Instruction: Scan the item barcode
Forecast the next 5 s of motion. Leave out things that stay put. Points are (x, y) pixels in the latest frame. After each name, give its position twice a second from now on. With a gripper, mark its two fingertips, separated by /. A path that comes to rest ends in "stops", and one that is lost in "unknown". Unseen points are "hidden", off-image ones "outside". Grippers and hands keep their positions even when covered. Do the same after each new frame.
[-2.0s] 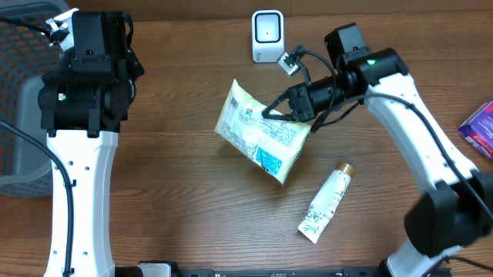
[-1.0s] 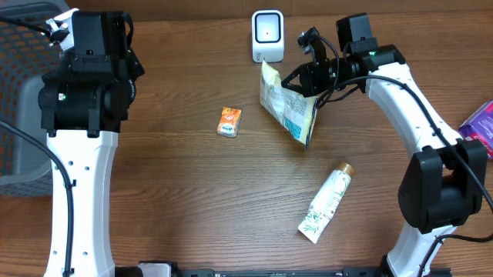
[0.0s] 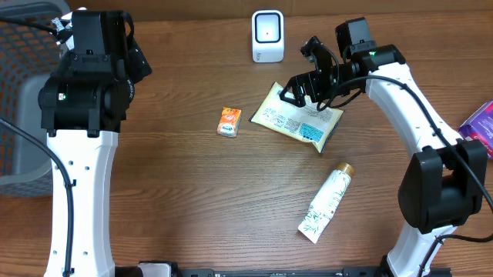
pale yellow snack bag: (297, 118) (297, 118) (297, 118) (298, 115) (297, 116) (294, 117) (279, 116) (257, 103) (248, 71) (239, 40) (243, 33)
robot's left gripper: (78, 79)/(124, 55) (89, 86)/(133, 64) (94, 90)/(136, 70) stops
robot's right gripper: (282, 98)/(307, 89) (303, 111)/(336, 107) (300, 138)/(329, 120) (296, 146)/(322, 123) (303, 133)/(331, 111) (297, 144)/(323, 122) (305, 135)/(305, 134) (240, 112)/(241, 111) (224, 46)/(224, 46) (231, 50)/(231, 50) (243, 55)/(243, 55)

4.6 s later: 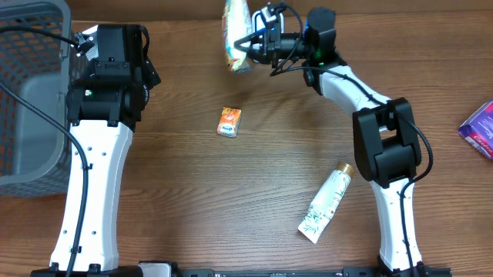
pale yellow snack bag: (237, 34) (244, 33) (250, 32) (253, 34) (257, 35) (263, 33) (267, 32) (299, 31) (354, 28) (450, 99) (486, 149)
robot's right gripper: (236, 46)/(236, 46) (243, 55)/(243, 55) (248, 46)/(248, 46) (255, 40)/(255, 40) (255, 45)/(255, 45) (264, 37)/(264, 37) (265, 45)/(265, 45) (278, 36)/(278, 36) outside (464, 75)/(464, 75) (480, 136)/outside

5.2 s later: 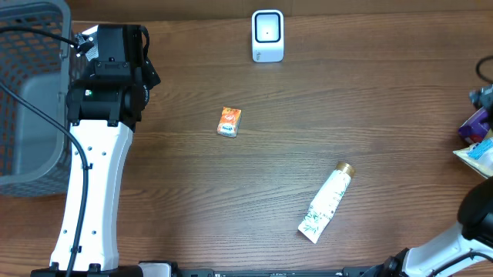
white tube with gold cap: (327, 202) (327, 202) (327, 202) (325, 201) (327, 194) (309, 183) (275, 172) (247, 165) (247, 178) (264, 184) (265, 184)
robot's right gripper: (479, 109)/outside (373, 102)/(406, 131) (326, 162)/(359, 185) (323, 173)/(347, 188) (330, 170)/(344, 176) (307, 115)/(320, 119) (262, 127)/(269, 124) (244, 139)/(246, 134) (245, 151)/(246, 148) (262, 134)/(269, 133) (285, 93)/(290, 95)

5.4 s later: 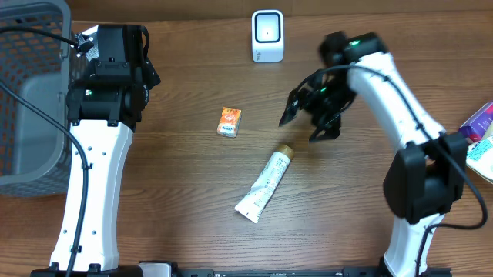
white tube with gold cap: (265, 184) (265, 184) (264, 184) (261, 184) (247, 178) (223, 126) (246, 52) (243, 59) (244, 78) (266, 115) (286, 132)
robot's right gripper: (280, 127)/(308, 141) (247, 178)/(287, 189) (245, 182)/(277, 200) (255, 189)/(268, 196) (249, 194)/(251, 195) (213, 118)/(214, 120) (241, 35)/(241, 36) (237, 46)/(237, 47) (240, 87)/(241, 88) (267, 128)/(268, 129) (292, 144)/(294, 145)

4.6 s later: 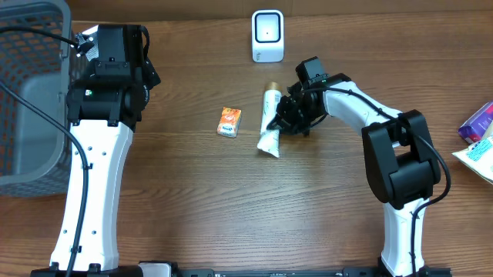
white tube with gold cap: (270, 121) (290, 135) (301, 129) (287, 118) (291, 73) (294, 38) (297, 2) (280, 7) (296, 9) (286, 23) (285, 16)
robot's right gripper: (272, 131)/(273, 132) (293, 144)/(295, 145) (302, 136)/(303, 135) (294, 130)/(295, 129) (303, 87)/(304, 86) outside outside (290, 12)/(290, 11) (306, 10)/(306, 9) (295, 20)/(295, 20) (293, 16)/(293, 16)

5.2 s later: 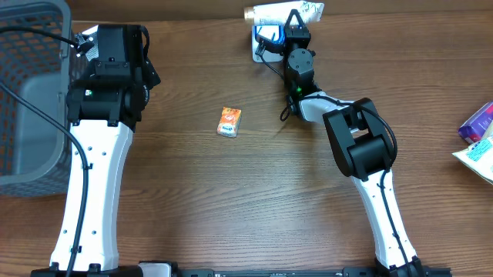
white tube with gold cap: (284, 13) (314, 14) (366, 46) (405, 89) (424, 113) (442, 136) stops
robot's right gripper: (296, 14)/(296, 13) outside (362, 76)/(363, 75) (430, 119)/(431, 119) (415, 117)/(440, 144) (282, 101)/(316, 106) (243, 143)/(263, 113) (234, 143)/(246, 115) (232, 139)/(244, 112) (232, 135)/(244, 107) (232, 136)/(242, 107)

